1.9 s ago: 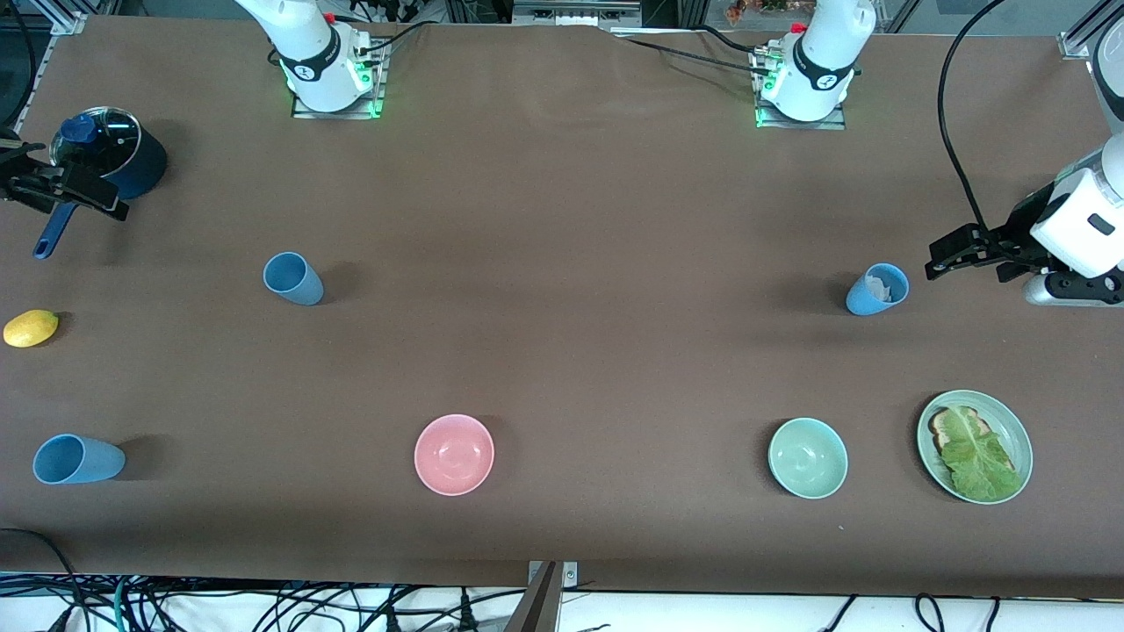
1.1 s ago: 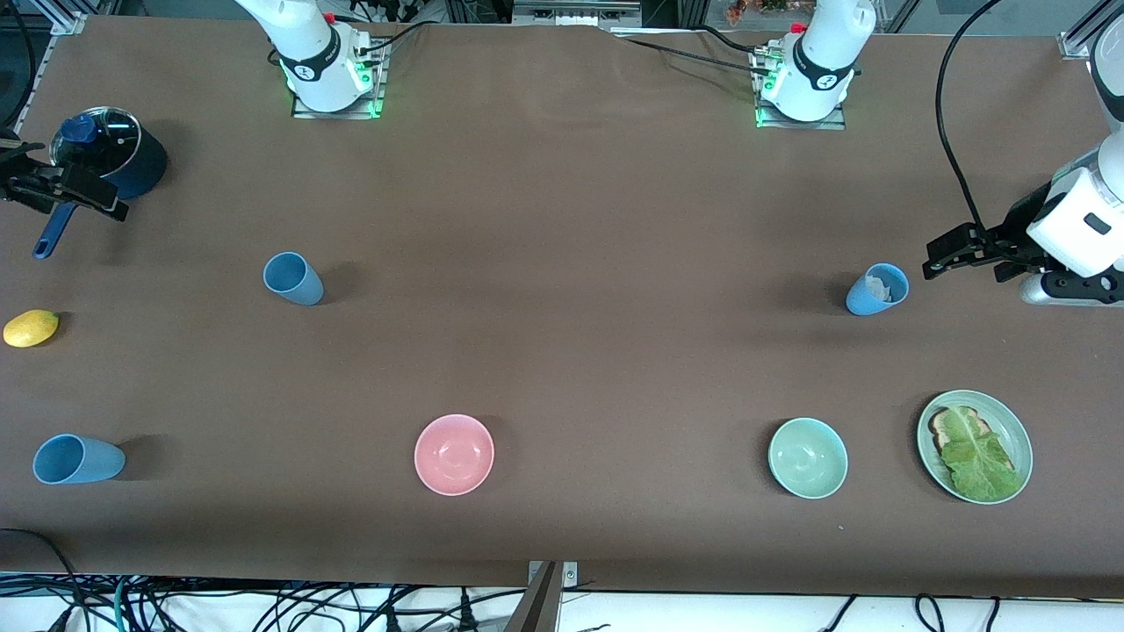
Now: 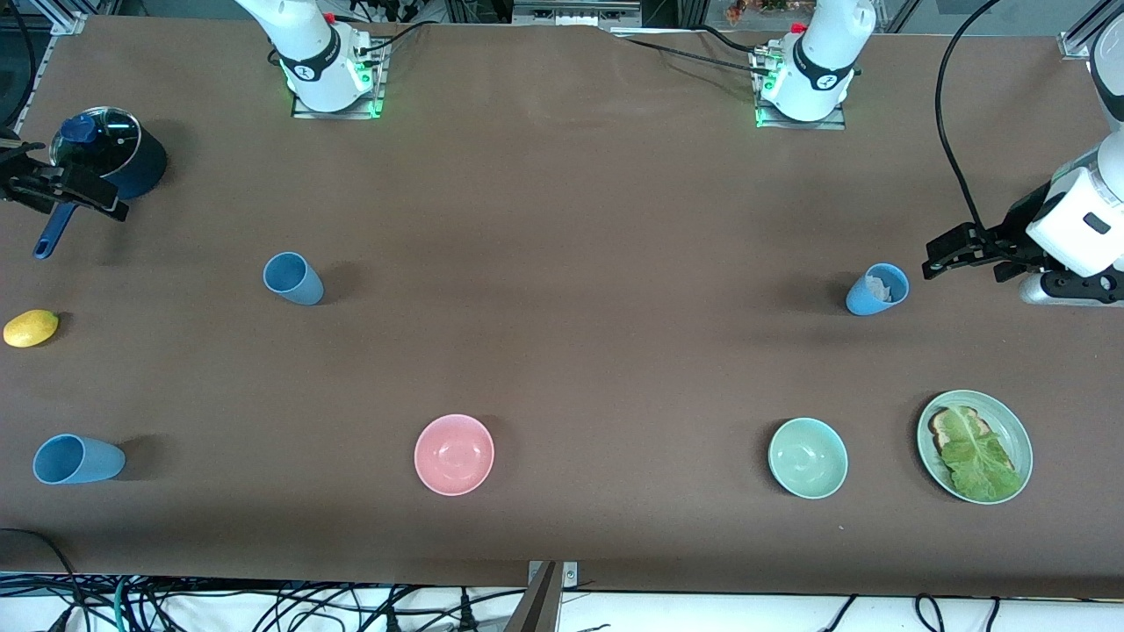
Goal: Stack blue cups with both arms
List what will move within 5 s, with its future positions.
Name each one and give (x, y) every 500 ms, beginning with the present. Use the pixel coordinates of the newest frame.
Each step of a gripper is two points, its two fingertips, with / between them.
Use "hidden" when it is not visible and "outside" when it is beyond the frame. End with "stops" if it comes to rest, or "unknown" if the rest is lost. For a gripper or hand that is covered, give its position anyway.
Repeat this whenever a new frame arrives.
robot's left gripper: (926, 272)/(992, 274) (926, 272)/(992, 274) (931, 266)/(998, 269) (931, 264)/(998, 267) (921, 265)/(986, 267) (893, 279)/(953, 281) (870, 293)/(926, 294) (855, 297)/(907, 297) (844, 300)/(894, 301) (835, 301)/(883, 301) (828, 292)/(875, 292)

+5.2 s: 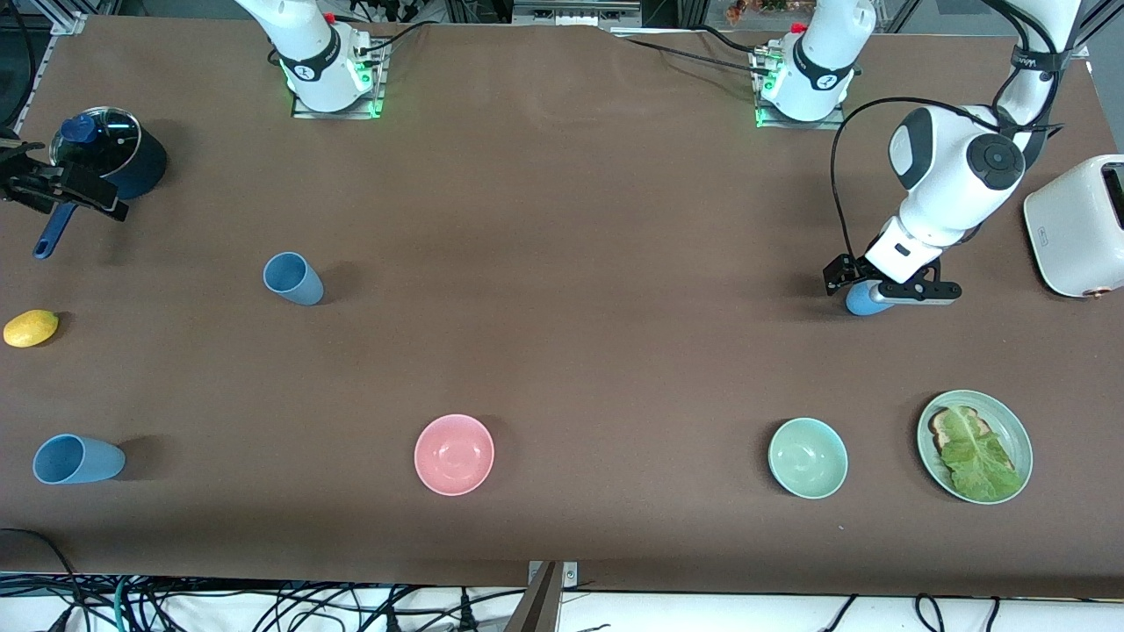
robot's left gripper: (829, 291)/(877, 293) (827, 288)/(873, 290) (827, 288)/(870, 289) (825, 289)/(867, 290) (837, 293)/(849, 293) stops

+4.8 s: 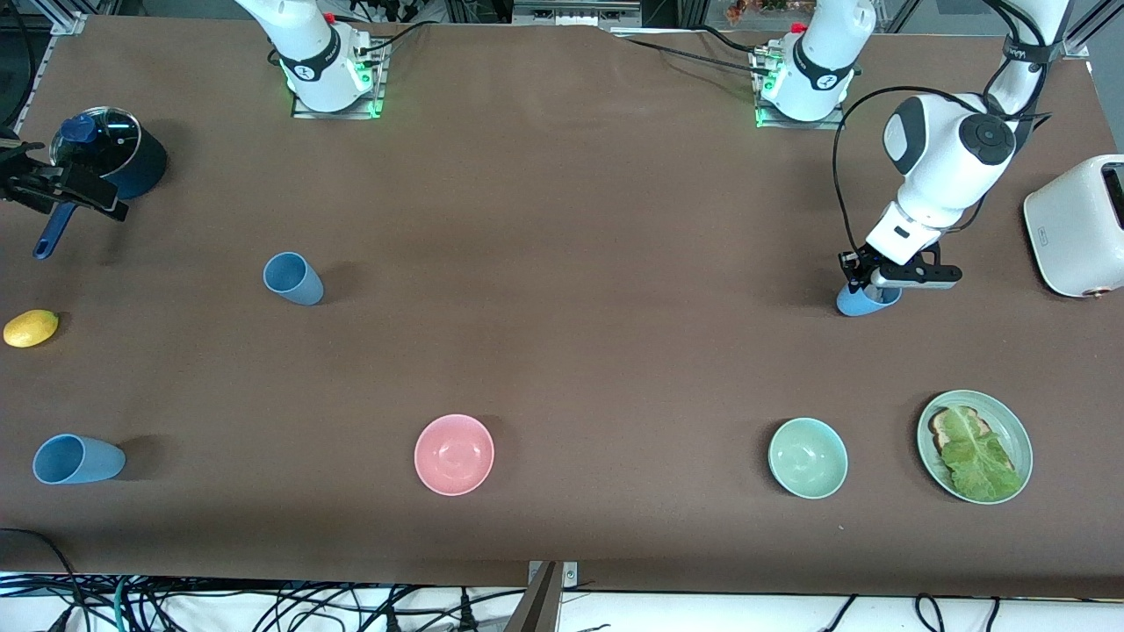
blue cup with crumpled paper: (869, 291) (867, 288) (818, 275) (744, 253) (700, 249) (677, 265) (645, 267) (633, 267) (624, 270) (616, 269) (611, 268)
robot's left gripper: (851, 290)/(854, 290) (853, 285)/(856, 286) (804, 276)/(806, 276) (719, 250)/(722, 249) (669, 234)/(672, 233) (649, 257)/(652, 256) (629, 271)/(632, 270) (617, 271)/(620, 270) (610, 278)/(613, 277) (596, 276)/(599, 274) (596, 277)/(598, 276)
robot's right gripper: (53, 207)/(121, 215) (53, 207)/(121, 215) (53, 207)/(121, 215) (53, 207)/(121, 215) (60, 213)/(126, 219) (117, 263)/(178, 268) (152, 284)/(210, 288) (168, 294)/(223, 298) (195, 284)/(246, 287) (215, 278)/(264, 281) (224, 276)/(272, 279)

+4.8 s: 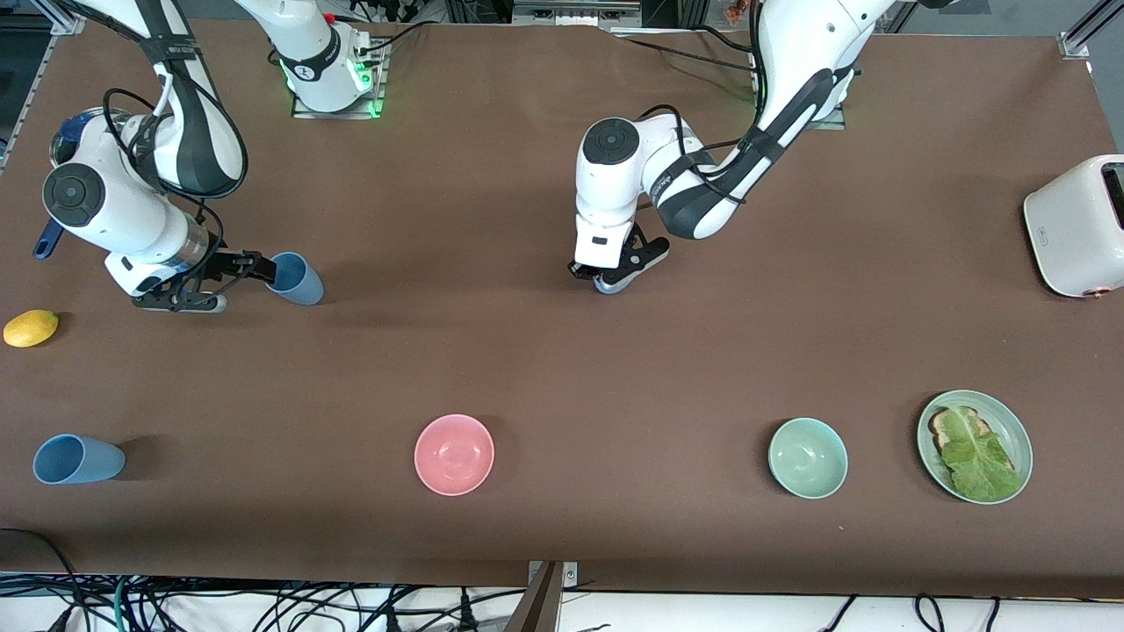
plain blue cup: (293, 277) (293, 277) (293, 277) (293, 278) (293, 280) (293, 280) (303, 278) (327, 275) (343, 272) (401, 259) (489, 234)
robot's left gripper: (597, 277)/(599, 275) (594, 277)/(597, 276) (592, 284)/(601, 278) (584, 293)/(605, 277) (578, 297)/(606, 277) (579, 294)/(609, 272) (581, 273)/(612, 251) (594, 255)/(631, 232) (676, 279)/(722, 259) (836, 292)/(892, 281) (978, 291)/(1048, 287)
robot's right gripper: (220, 277)/(268, 280) (227, 275)/(274, 277) (235, 277)/(278, 279) (252, 279)/(272, 279) (268, 279)/(270, 280) (267, 280)/(269, 280) (269, 277)/(272, 277) (305, 272)/(308, 272) (316, 269)/(318, 270) (369, 256)/(372, 257) (461, 227)/(464, 227)

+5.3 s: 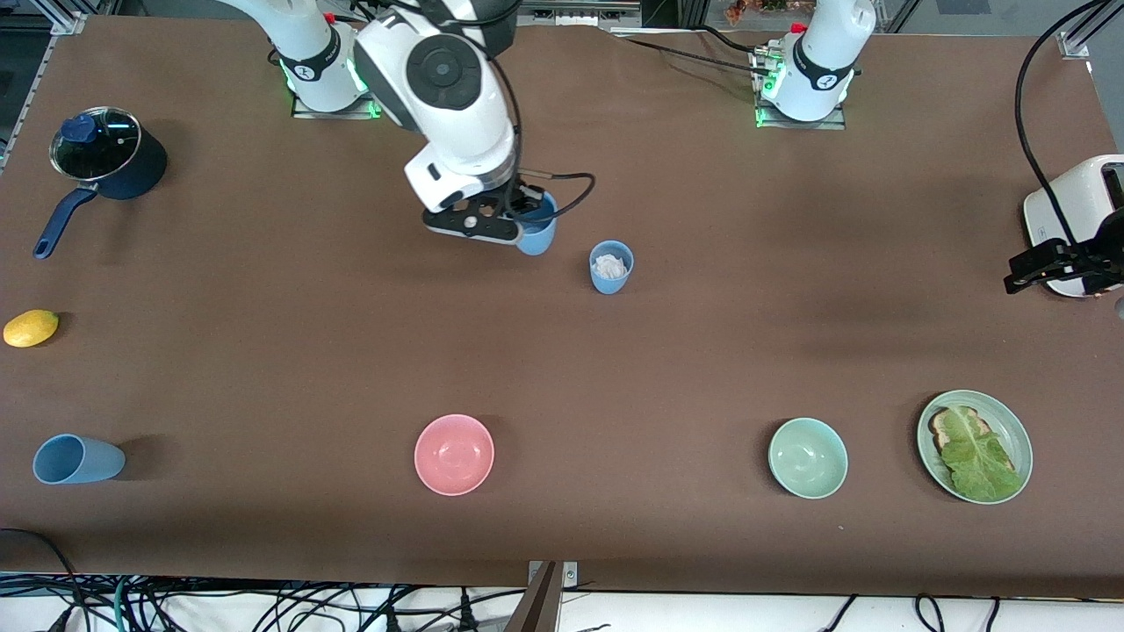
plain blue cup: (536, 223) (569, 226) (607, 232) (609, 235) (610, 238) (611, 242) (611, 247) (611, 256) stops
robot's left gripper: (1009, 286)/(1082, 286) (984, 286)/(1055, 289) (952, 283)/(1025, 288) (966, 240)/(1042, 246) (965, 251)/(1041, 256) (941, 272)/(1014, 278) (949, 261)/(1022, 268) (944, 244)/(1017, 251) (935, 233)/(1007, 240) stops
robot's right gripper: (506, 214)/(509, 215) (539, 219)/(542, 219) (579, 224)/(582, 224) (585, 225)/(588, 225) (582, 231)/(585, 232) (588, 232)/(590, 232) (590, 238)/(592, 238) (577, 242)/(599, 245) (547, 241)/(600, 250) (461, 266)/(519, 272) (311, 313)/(370, 317)

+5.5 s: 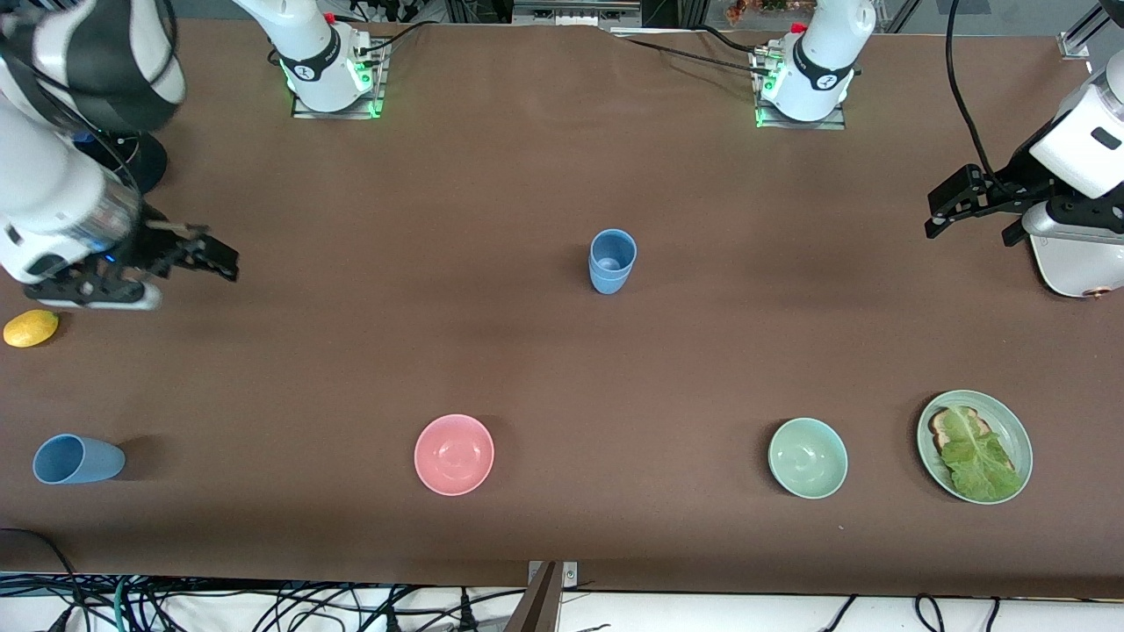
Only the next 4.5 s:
robot's left gripper: (930, 232)/(1001, 239) (933, 233)/(1004, 237) (955, 236)/(1026, 238) stops
robot's right gripper: (166, 271)/(229, 274) (95, 184)/(166, 187) (89, 193)/(156, 197) (95, 199)/(161, 203) (101, 205)/(167, 208) stops

